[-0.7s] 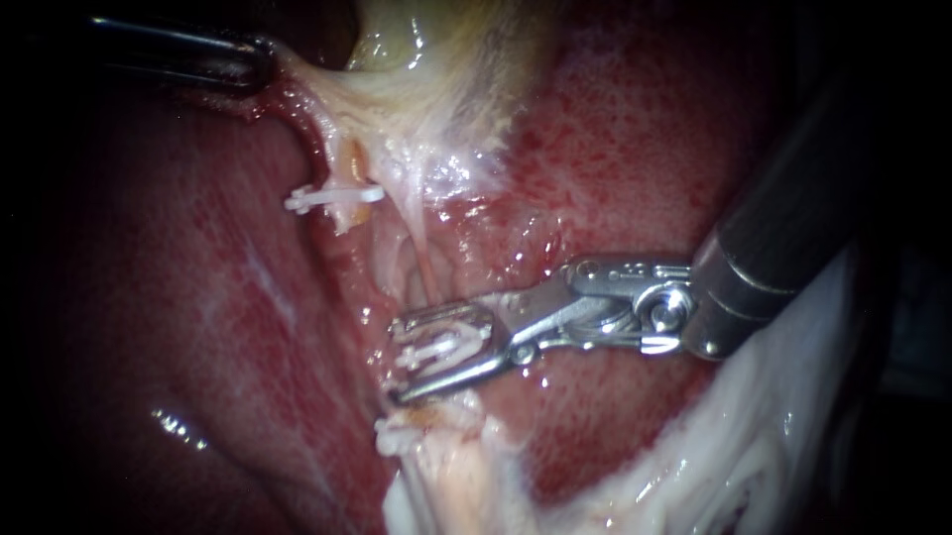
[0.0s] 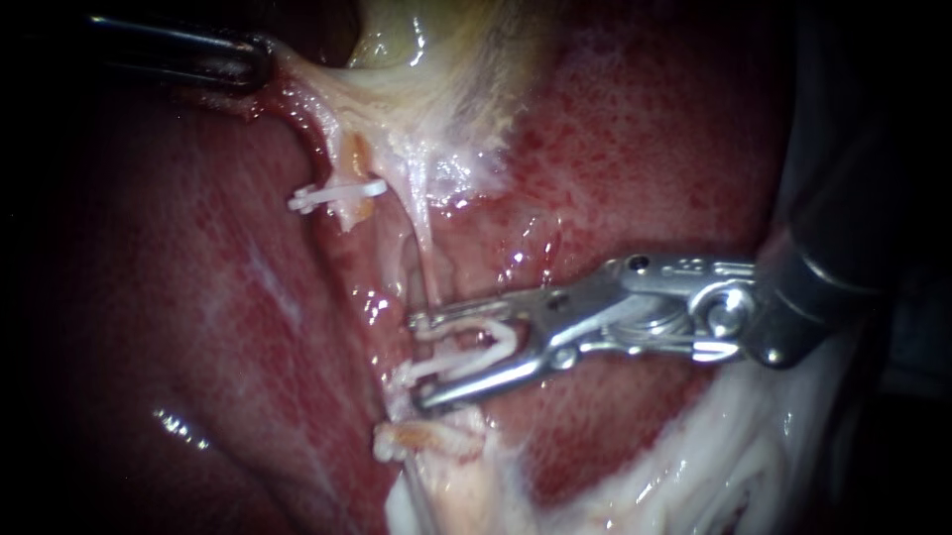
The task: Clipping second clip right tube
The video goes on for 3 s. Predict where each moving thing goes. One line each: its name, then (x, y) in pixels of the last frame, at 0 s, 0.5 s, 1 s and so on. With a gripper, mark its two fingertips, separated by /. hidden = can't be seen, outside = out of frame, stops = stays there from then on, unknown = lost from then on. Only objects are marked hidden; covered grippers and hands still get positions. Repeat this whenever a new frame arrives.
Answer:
white surgical clip: (467, 354) (493, 330) (498, 313) (460, 324) (437, 350) (430, 366) (424, 373)
right clip applier: (409, 322)/(418, 403) (439, 303)/(446, 377) (448, 288)/(452, 358) (417, 295)/(411, 369) (386, 325)/(386, 396) (372, 354)/(377, 404) (367, 373)/(369, 398)

